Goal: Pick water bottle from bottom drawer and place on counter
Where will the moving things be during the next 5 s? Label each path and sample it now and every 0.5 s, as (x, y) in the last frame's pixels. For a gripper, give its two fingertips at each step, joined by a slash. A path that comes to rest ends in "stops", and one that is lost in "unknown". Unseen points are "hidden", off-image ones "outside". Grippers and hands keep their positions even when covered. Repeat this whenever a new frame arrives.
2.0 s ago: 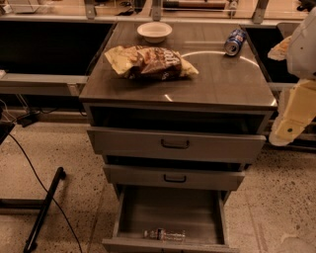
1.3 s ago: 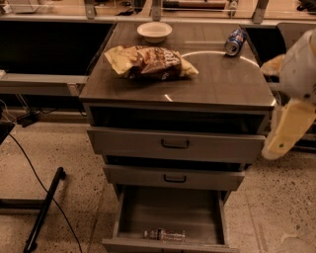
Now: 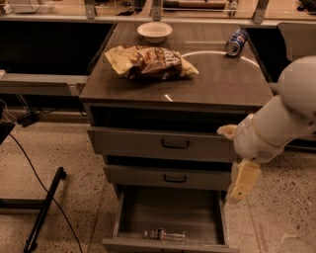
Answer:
robot gripper: (218, 131)/(232, 200) (211, 152)/(221, 221) (208, 154)/(222, 224) (205, 170)/(216, 236) (205, 182)/(218, 244) (200, 182)/(210, 243) (194, 188)/(200, 246) (189, 193)/(192, 248) (188, 195)/(191, 250) (187, 199)/(187, 251) (185, 200)/(184, 251)

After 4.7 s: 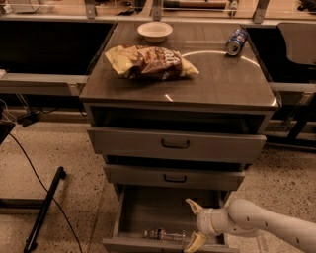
robot gripper: (187, 200)/(186, 251) (185, 200)/(184, 250) (183, 200)/(182, 249) (181, 199)/(179, 247) (179, 195)/(176, 242) (178, 195)/(174, 238) (176, 196)/(173, 236) (174, 198)/(171, 236) (174, 200)/(172, 237) (173, 202)/(173, 238) (172, 204)/(172, 236)

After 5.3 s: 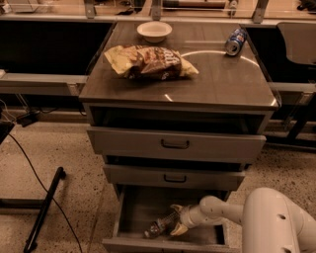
clear plastic water bottle: (162, 225) (165, 228) (165, 228) (164, 227) (163, 227) (163, 227) (163, 227) (166, 224) (170, 224) (174, 226) (182, 224)
robot gripper: (172, 206)/(171, 234) (171, 207)/(171, 235) (170, 209)/(171, 234) (168, 212)/(170, 232) (168, 214)/(169, 231) (168, 216)/(169, 231) (168, 216)/(169, 231) (170, 213)/(171, 229) (174, 213)/(174, 230) (177, 215)/(177, 232) (186, 213)/(185, 231)

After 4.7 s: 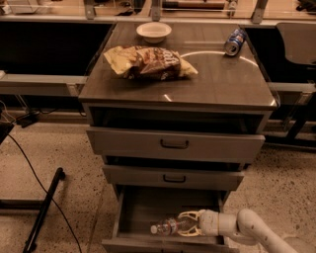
clear plastic water bottle: (175, 227) (185, 222) (195, 218) (208, 211) (221, 205) (222, 201) (223, 184) (223, 158) (220, 127) (221, 109) (224, 93)
robot gripper: (179, 215)/(179, 233) (189, 212)/(188, 230) (200, 210)/(197, 227) (214, 202)/(213, 222) (228, 195)/(229, 217) (229, 190)/(230, 213) (230, 171)/(230, 195) (229, 144)/(229, 169) (227, 112)/(227, 138) (229, 94)/(228, 120) (233, 79)/(230, 103)

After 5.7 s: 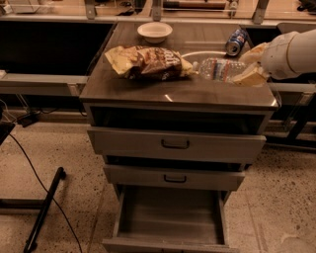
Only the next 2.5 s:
clear plastic water bottle: (228, 72) (231, 70) (233, 73) (236, 74) (238, 74) (240, 74)
robot gripper: (240, 60)/(234, 81) (243, 59)/(234, 77) (244, 64)/(234, 79) (248, 60)/(236, 77) (260, 50)/(239, 80) (276, 39)/(244, 86)

